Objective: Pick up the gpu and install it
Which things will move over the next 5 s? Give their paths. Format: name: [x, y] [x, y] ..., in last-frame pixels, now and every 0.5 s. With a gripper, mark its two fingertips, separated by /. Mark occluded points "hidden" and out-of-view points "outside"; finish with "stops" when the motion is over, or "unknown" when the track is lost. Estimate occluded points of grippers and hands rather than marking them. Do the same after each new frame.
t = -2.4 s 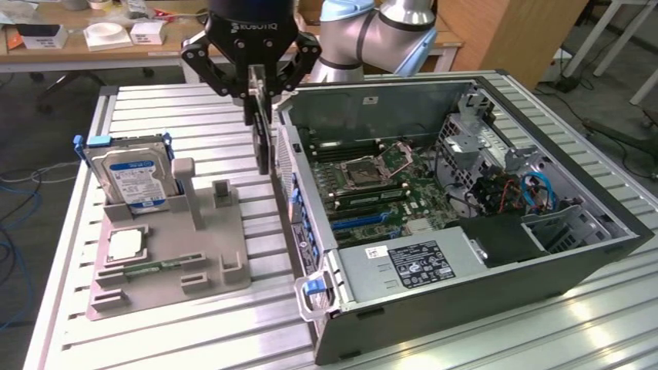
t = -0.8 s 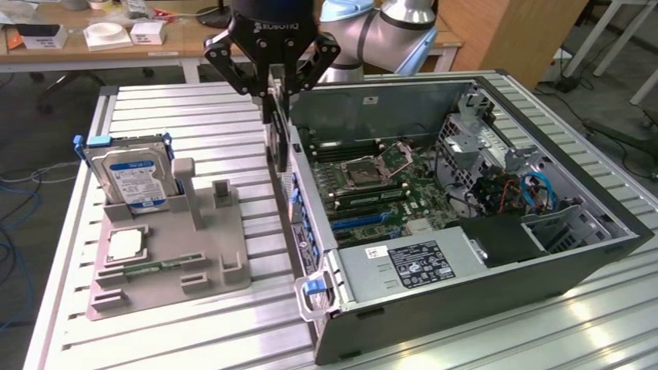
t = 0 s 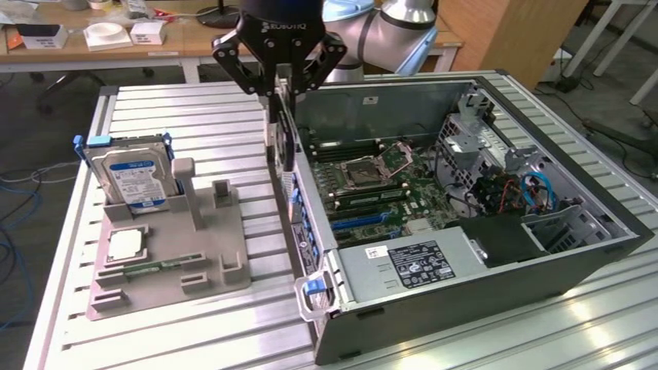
graphics card: [286, 124] [290, 124] [294, 124] [298, 124] [302, 124] [306, 124] [310, 124] [315, 124] [321, 123] [324, 123] [328, 123]
gripper: [287, 122]/[273, 123] [291, 121]/[277, 123] [295, 122]/[281, 123] [299, 123]/[285, 124] [301, 124]/[287, 125] [305, 124]/[292, 125] [310, 123]/[297, 125] [316, 124]/[303, 125] [320, 123]/[307, 125] [324, 123]/[311, 124] [328, 122]/[315, 124]

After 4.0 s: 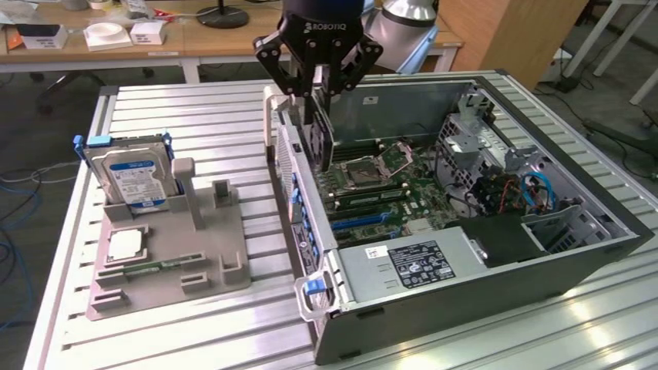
graphics card: [321, 123] [324, 123] [328, 123] [332, 122] [336, 122] [340, 121] [345, 121] [349, 120] [353, 119] [357, 118] [361, 118]
gripper: [320, 123]/[307, 125] [324, 123]/[311, 124] [328, 122]/[315, 124] [332, 122]/[319, 123] [337, 122]/[324, 123] [341, 121]/[329, 122] [346, 121]/[333, 122] [350, 120]/[338, 121] [355, 120]/[342, 121] [358, 119]/[346, 121] [362, 119]/[350, 120]

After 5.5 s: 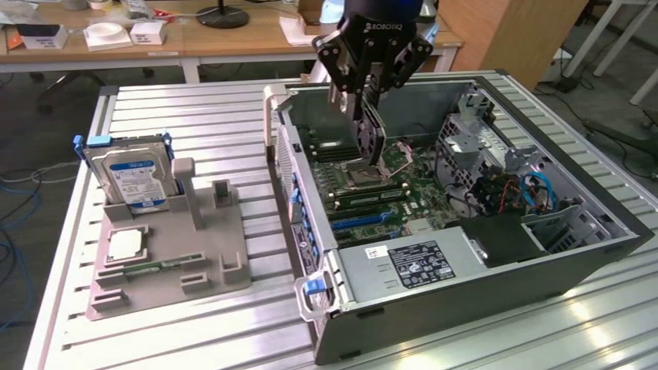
graphics card: [364, 118] [367, 118] [370, 117] [374, 117] [377, 116] [381, 116] [385, 115] [388, 115] [392, 114] [396, 113] [400, 113]
gripper: [366, 119]/[353, 120] [369, 118]/[357, 120] [372, 118]/[360, 119] [376, 118]/[364, 119] [379, 117]/[367, 119] [383, 117]/[371, 118] [387, 116]/[376, 118] [391, 116]/[380, 117] [396, 116]/[384, 117] [400, 115]/[389, 116] [405, 115]/[393, 116]

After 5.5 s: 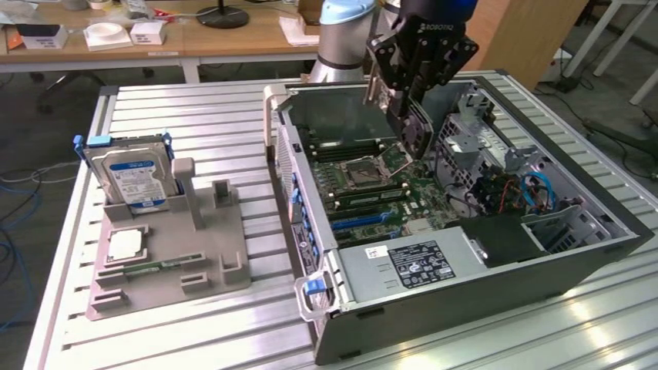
gripper: [409, 114]/[397, 116] [412, 114]/[401, 115] [416, 114]/[405, 115] [420, 113]/[409, 114] stops

